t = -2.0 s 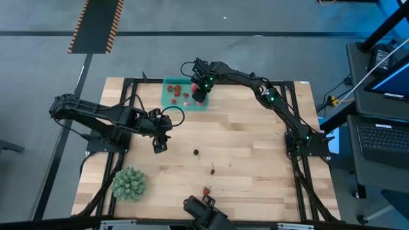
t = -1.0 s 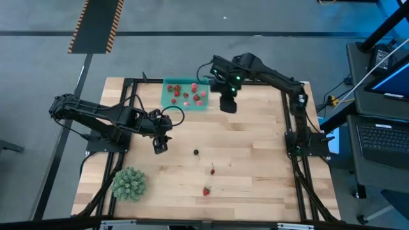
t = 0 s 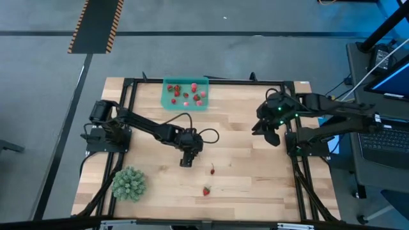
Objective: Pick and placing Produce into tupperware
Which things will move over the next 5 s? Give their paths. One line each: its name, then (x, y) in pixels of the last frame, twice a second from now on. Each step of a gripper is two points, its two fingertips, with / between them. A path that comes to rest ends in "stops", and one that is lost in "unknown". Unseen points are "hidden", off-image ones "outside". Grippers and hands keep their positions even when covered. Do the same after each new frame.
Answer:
robot's left gripper: (198, 148)/(197, 155) (198, 149)/(197, 156) (198, 147)/(197, 154) (198, 149)/(197, 153) (200, 148)/(200, 152) (197, 136)/(197, 141) (183, 109)/(183, 114) (180, 82)/(182, 86) (184, 75)/(187, 78) (189, 86)/(192, 88) (189, 92)/(192, 94)

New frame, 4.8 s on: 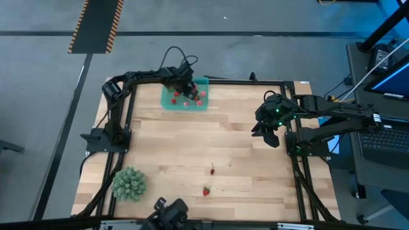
robot's left gripper: (187, 91)/(190, 93) (186, 89)/(192, 93) (180, 88)/(186, 93) (183, 100)/(188, 107) (188, 126)/(190, 135) (196, 158)/(198, 167) (199, 168)/(203, 177) (206, 179)/(209, 188) (204, 183)/(209, 195) stops

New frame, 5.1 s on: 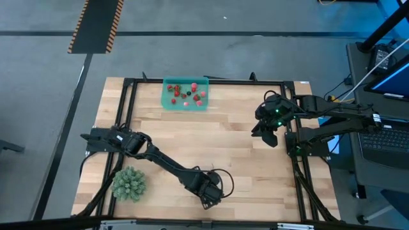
robot's left gripper: (203, 182)/(208, 194) (203, 183)/(208, 193) (202, 185)/(205, 191) (201, 183)/(203, 188) (195, 143)/(197, 149) (188, 101)/(191, 105) (180, 78)/(184, 82) (183, 83)/(186, 87) (184, 88)/(187, 91) (181, 85)/(185, 90) (180, 81)/(184, 86)
robot's right gripper: (252, 136)/(252, 133) (252, 136)/(252, 133) (252, 136)/(252, 133) (252, 136)/(252, 133) (252, 136)/(252, 133) (251, 135)/(251, 132) (249, 132)/(249, 128) (245, 124)/(246, 120) stops

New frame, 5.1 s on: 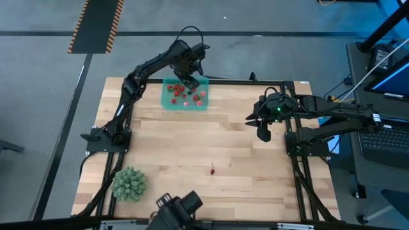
robot's left gripper: (182, 82)/(187, 87) (199, 109)/(202, 115) (201, 146)/(201, 155) (200, 148)/(199, 158) (212, 160)/(211, 169) (211, 163)/(213, 171) (211, 166)/(214, 173) (211, 167)/(214, 175) (211, 166)/(215, 173) (211, 167)/(212, 170) (204, 162)/(204, 163)
robot's right gripper: (245, 124)/(246, 120) (247, 125)/(248, 122) (254, 129)/(255, 125) (256, 129)/(258, 126) stops

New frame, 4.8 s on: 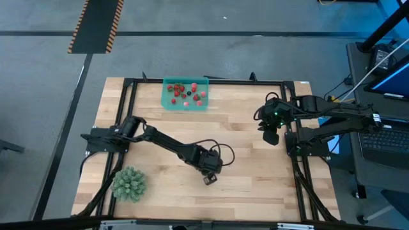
small red berry: (173, 101) (173, 101) (173, 101) (173, 101) (174, 101) (176, 101) (180, 100) stops
robot's left gripper: (209, 167)/(209, 168) (194, 136)/(195, 137) (183, 97)/(184, 98) (168, 90)/(169, 90) (170, 97)/(171, 97) (169, 102)/(171, 103) (169, 97)/(174, 101) (167, 93)/(171, 97) (150, 98)/(154, 103) (134, 103)/(133, 109) (159, 112)/(158, 119)
robot's right gripper: (258, 130)/(259, 126) (258, 130)/(259, 126) (258, 130)/(259, 126) (255, 129)/(256, 125) (253, 128)/(253, 124) (253, 128)/(254, 124) (253, 128)/(254, 124) (253, 128)/(254, 124) (248, 125)/(249, 121) (256, 123)/(256, 119) (255, 124)/(255, 120)

